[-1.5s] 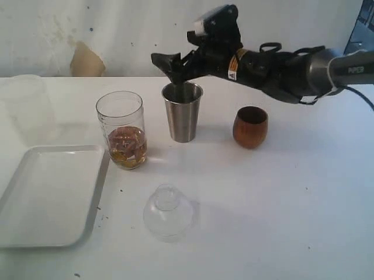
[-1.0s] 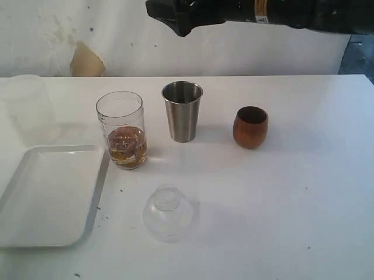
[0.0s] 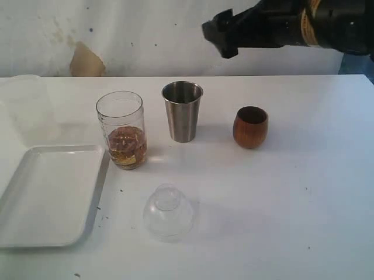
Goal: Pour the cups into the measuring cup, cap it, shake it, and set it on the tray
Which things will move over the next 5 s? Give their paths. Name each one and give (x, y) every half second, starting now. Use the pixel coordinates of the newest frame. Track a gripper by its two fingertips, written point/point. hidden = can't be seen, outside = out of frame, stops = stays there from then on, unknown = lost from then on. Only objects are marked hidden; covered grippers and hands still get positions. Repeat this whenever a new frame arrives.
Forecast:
clear dome lid: (168, 212) (168, 212) (168, 212) (168, 212) (169, 213) (166, 199) (138, 126) (121, 95) (119, 94) stops
robot's right gripper: (206, 31)/(260, 10) (272, 95)/(337, 84) (159, 191)/(210, 162) (145, 209)/(188, 175) (150, 204)/(182, 182) (154, 194)/(175, 180) (122, 96)/(148, 87) (105, 75)/(130, 68) (104, 80)/(128, 73) (104, 76)/(127, 69) (103, 76)/(126, 69)

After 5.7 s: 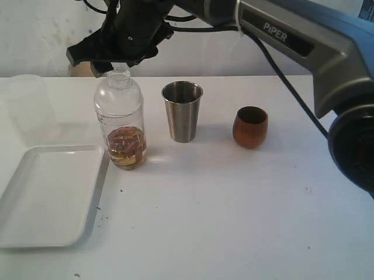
robot's right gripper: (95, 72)/(126, 62) (122, 54)/(122, 54) (117, 69)/(117, 69) (105, 79)/(105, 79) (106, 82)/(106, 82) (106, 66)/(106, 66) (108, 78)/(108, 78) (104, 35)/(104, 35) (124, 5)/(124, 5) (128, 122)/(151, 108) (104, 155)/(152, 124)

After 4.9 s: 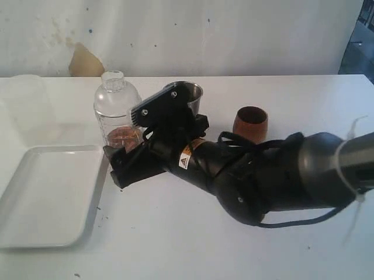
clear dome lid: (117, 95) (106, 92) (105, 92) (108, 92) (100, 92) (108, 56) (119, 10) hidden (206, 2) (204, 6) (203, 8)
clear measuring cup with amber liquid: (122, 131) (111, 129) (110, 129) (112, 128) (108, 127) (119, 101) (133, 69) (185, 52) (201, 64) (202, 72) (202, 75)
robot's right gripper: (107, 152)/(156, 121) (88, 147)/(132, 120) (82, 131)/(127, 111) (89, 121)/(127, 107) (86, 122)/(124, 107) (67, 83)/(109, 60) (107, 47)/(155, 29) (161, 33)/(212, 23) (166, 44)/(218, 26) (167, 53)/(217, 35) (170, 62)/(219, 43)

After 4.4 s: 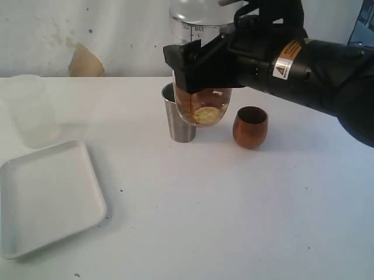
clear measuring cup with amber liquid: (202, 71) (202, 74) (203, 77) stops
translucent plastic container: (30, 111) (30, 111) (30, 111) (30, 111) (30, 111) (30, 111) (30, 111) (30, 111) (37, 100) (47, 87) (99, 128)
robot's left gripper: outside outside outside outside outside outside outside/(0, 48) outside/(27, 85) (26, 103)/(31, 102) (43, 76)/(48, 75) (106, 111)/(111, 112)
robot's right gripper: (166, 51)/(217, 33) (171, 64)/(220, 46) (169, 59)/(218, 42) stops

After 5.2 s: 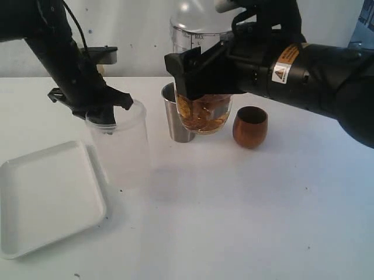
translucent plastic container: (120, 144) (126, 153) (133, 162) stops
robot's left gripper: (121, 129)/(126, 130) (127, 141)/(142, 145) (95, 88)/(127, 99) (17, 122)/(53, 130) (81, 161)/(82, 161) (105, 156)/(105, 156) (73, 84)/(73, 84) outside outside outside outside

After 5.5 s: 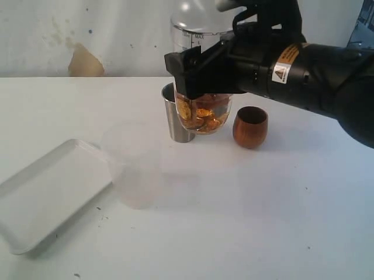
clear dome lid: (203, 10) (203, 10) (203, 10) (203, 10) (189, 21) (174, 45) (178, 58) (175, 66) (172, 74) (168, 76) (160, 72)
clear measuring cup with amber liquid: (203, 79) (203, 79) (203, 79) (202, 79) (199, 82) (200, 91) (210, 95) (211, 94) (212, 94) (209, 88) (200, 77)
robot's right gripper: (169, 58)/(218, 42) (169, 58)/(218, 42) (169, 58)/(218, 42) (169, 58)/(218, 42) (163, 58)/(211, 38) (162, 85)/(195, 46) (183, 104)/(206, 63) (187, 113)/(201, 68) (188, 104)/(200, 58) (192, 105)/(197, 58) (185, 98)/(188, 53)

